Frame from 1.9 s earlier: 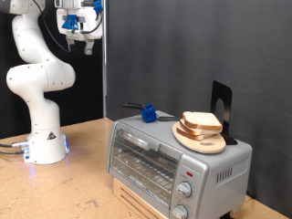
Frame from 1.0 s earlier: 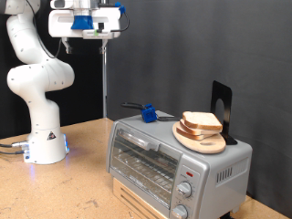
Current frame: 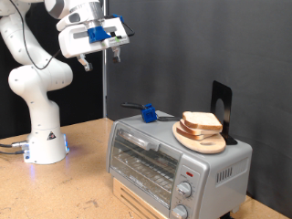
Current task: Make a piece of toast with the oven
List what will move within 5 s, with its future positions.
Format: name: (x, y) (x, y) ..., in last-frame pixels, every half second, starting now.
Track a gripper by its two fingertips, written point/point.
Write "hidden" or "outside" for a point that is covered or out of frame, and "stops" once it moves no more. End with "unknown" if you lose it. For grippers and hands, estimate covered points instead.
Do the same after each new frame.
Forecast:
glass oven door with gray handle: (142, 165) (142, 165) (142, 165) (142, 165) (142, 165) (142, 165) (142, 166) (135, 171) (127, 177) (123, 184) (119, 191)
gripper: (91, 70)/(115, 63) (88, 83)/(112, 73) (90, 91)/(114, 81) (93, 108)/(119, 98) (96, 116)/(122, 106) (99, 130)/(125, 122) (100, 139)/(125, 132) (82, 144)/(109, 139) (62, 156)/(91, 152) (53, 163)/(82, 160) (42, 173)/(72, 172)

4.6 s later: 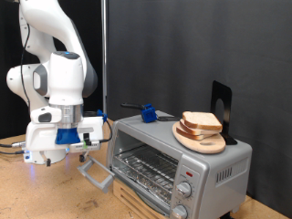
glass oven door with gray handle: (122, 185) (119, 192) (116, 199) (115, 201) (115, 202) (116, 198) (114, 204) (113, 206) stops
gripper: (51, 165)/(80, 161) (40, 176)/(70, 175) (34, 190)/(64, 190) (34, 205)/(63, 205) (33, 205)/(63, 202) (30, 187)/(59, 183) (25, 173)/(55, 170) (30, 169)/(60, 163) (65, 156)/(91, 140) (68, 156)/(93, 139) (79, 160)/(105, 142)

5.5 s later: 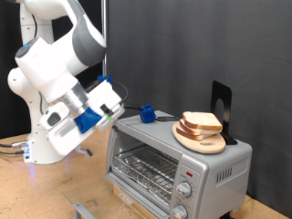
gripper: (91, 155)/(115, 134) (115, 129)/(133, 110) (128, 116)/(140, 98) (136, 99)/(139, 87) (149, 84)/(147, 75) (153, 64)/(150, 59) (148, 63)/(145, 58) (148, 78)/(145, 72) (147, 92)/(142, 87) (144, 100)/(139, 96) (146, 108)/(141, 103)

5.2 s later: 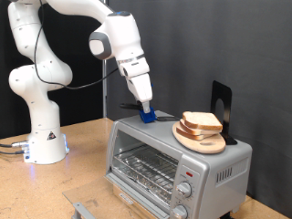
gripper: (146, 111)/(141, 105) (148, 116)/(143, 110) (150, 118)/(144, 111) (150, 119)/(145, 112) (149, 118)/(146, 114) (150, 118)/(147, 113) (150, 120)/(146, 113) (152, 120)/(146, 112) (152, 117)/(145, 110) (151, 116)/(143, 108) (150, 116)/(142, 108)

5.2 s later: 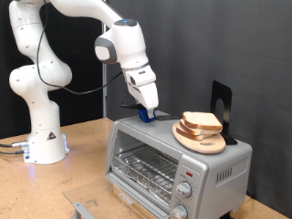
fork with blue grip block: (148, 113) (148, 112) (148, 112) (149, 108) (150, 97) (152, 96) (133, 96) (121, 98) (121, 102) (129, 105) (137, 109)
gripper: (150, 116)/(142, 109) (150, 117)/(141, 109) (148, 116)/(143, 111) (148, 115)/(144, 111) (150, 101)/(146, 97) (150, 99)/(149, 96) (130, 100)/(131, 96) (112, 104)/(115, 100) (114, 104)/(117, 99) (121, 108)/(125, 103) (132, 113)/(136, 108)

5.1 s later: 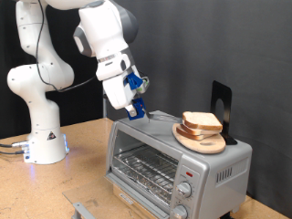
fork with blue grip block: (139, 109) (143, 112) (145, 113) (144, 111) (145, 107) (143, 104) (143, 104) (143, 101) (141, 97) (139, 100) (137, 103)
gripper: (134, 114)/(138, 108) (141, 117)/(143, 111) (141, 118)/(143, 112) (141, 116)/(142, 111) (142, 112)/(145, 107) (138, 109)/(142, 104) (138, 109)/(140, 103) (141, 105)/(144, 101) (137, 101)/(139, 96) (131, 104)/(134, 99) (133, 108)/(137, 102)

